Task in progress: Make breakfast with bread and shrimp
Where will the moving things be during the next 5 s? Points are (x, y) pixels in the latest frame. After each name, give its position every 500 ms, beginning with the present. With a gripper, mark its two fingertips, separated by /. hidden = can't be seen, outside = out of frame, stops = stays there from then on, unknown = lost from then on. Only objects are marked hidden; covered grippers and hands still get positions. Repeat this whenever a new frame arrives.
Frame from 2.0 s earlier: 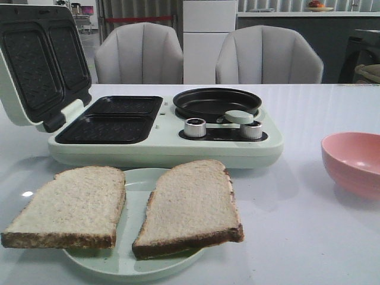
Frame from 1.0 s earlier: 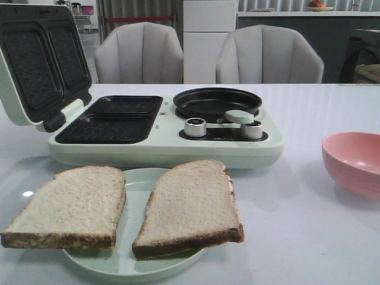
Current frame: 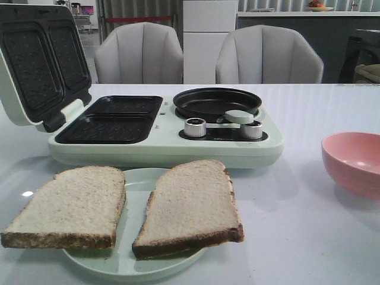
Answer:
squarish bread slice: (70, 207) (70, 207) (70, 207) (70, 207) (70, 207) (70, 207) (70, 201) (82, 139) (116, 63) (123, 49) (127, 79)
robot's left gripper: outside outside outside outside outside (46, 193)/(43, 242) (40, 204)/(39, 225) (26, 114)/(28, 131) (58, 17)/(64, 33) (80, 15)/(85, 26) (97, 55)/(102, 66)

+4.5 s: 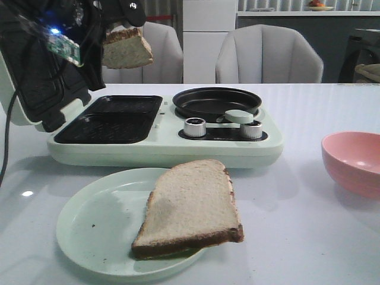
squarish bread slice: (123, 49) (128, 82) (127, 89) (125, 95) (125, 100) stops
long dark-crusted bread slice: (190, 209) (190, 209) (190, 209) (190, 209) (190, 209) (190, 209) (190, 209) (190, 209) (190, 209) (184, 210) (177, 142)
robot's left gripper: (82, 18)/(87, 28) (98, 56)/(103, 68) (96, 53)/(109, 81) (79, 42)/(93, 75) outside/(67, 36) outside outside stops
robot's right gripper: outside outside outside outside outside outside outside (353, 167)/outside (210, 181)/(249, 206) (200, 197)/(226, 214) (202, 153)/(217, 164)

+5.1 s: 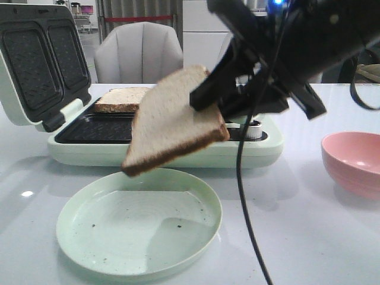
long dark-crusted bread slice: (175, 121) (119, 62) (110, 100) (112, 117) stops
mint green sandwich maker lid: (43, 66) (43, 66) (43, 66) (43, 66) (43, 66) (43, 66) (43, 66) (43, 66) (43, 66) (46, 66) (55, 65)
robot's right gripper: (194, 105)/(209, 117) (131, 36)/(146, 49) (115, 99)/(133, 111) (140, 31)/(169, 44) (252, 43)/(283, 40) (343, 102)/(373, 91) outside outside stops

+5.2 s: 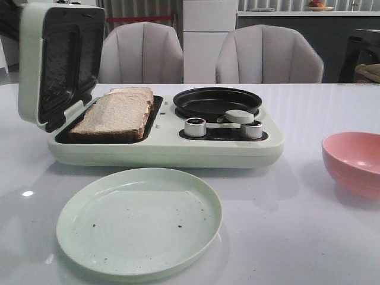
mint green sandwich maker lid: (60, 65) (109, 104) stops
robot's left gripper: (23, 19)/(29, 14) outside outside outside outside outside outside outside (98, 66)/(106, 69) outside outside

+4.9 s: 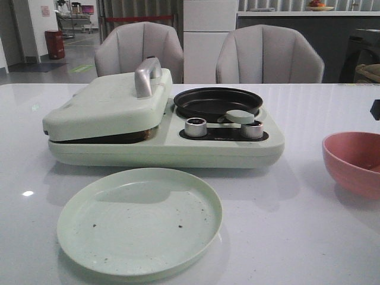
pink bowl: (357, 164) (346, 139) (307, 49) (254, 6) (250, 12) (247, 19) (286, 42) (362, 104) (358, 161) stops
orange shrimp: hidden (336, 142) (296, 65) (246, 23) (226, 57) (206, 92) (198, 107) stops
robot's right gripper: outside outside (338, 0)/outside outside outside outside outside outside outside outside outside

